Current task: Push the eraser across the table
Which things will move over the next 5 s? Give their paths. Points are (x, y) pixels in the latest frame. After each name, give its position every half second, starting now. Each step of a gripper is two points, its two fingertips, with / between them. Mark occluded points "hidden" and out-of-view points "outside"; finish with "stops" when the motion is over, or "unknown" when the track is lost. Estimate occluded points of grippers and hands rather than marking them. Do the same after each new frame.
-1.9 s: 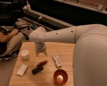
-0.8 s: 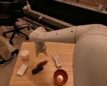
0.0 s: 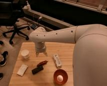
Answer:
black eraser: (38, 70) (38, 70) (38, 70) (38, 70) (38, 70) (38, 70) (38, 70) (38, 70) (37, 68) (37, 67) (37, 66)
robot's right gripper: (37, 57)/(48, 56) (37, 57)/(48, 56) (36, 62)/(46, 60) (35, 69)/(43, 68) (36, 75)/(37, 75) (35, 79)/(36, 78) (36, 78)/(37, 78) (37, 75)/(38, 75) (36, 74)/(37, 74) (37, 71)/(38, 71) (38, 70)/(38, 70)

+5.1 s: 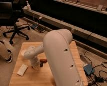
black eraser: (37, 65) (38, 63) (37, 62) (36, 60) (35, 58) (34, 56) (34, 55) (33, 53) (33, 52) (32, 51) (32, 51)
red chili pepper: (42, 61) (42, 59) (41, 58) (40, 56) hidden hidden hidden hidden hidden hidden hidden
robot's right gripper: (38, 70)/(38, 70) (38, 66)/(39, 66) (38, 65)/(38, 65) (36, 63)/(37, 63) (37, 61)/(38, 61) (36, 59)/(37, 59) (35, 57)/(36, 57) (34, 56)/(35, 55) (34, 54)/(34, 54) (33, 52)/(34, 52) (31, 47)/(32, 47)

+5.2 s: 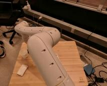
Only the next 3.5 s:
robot's right gripper: (30, 45)/(31, 45) (28, 44)/(31, 43) (25, 45)/(34, 42) (24, 45)/(35, 42) stops

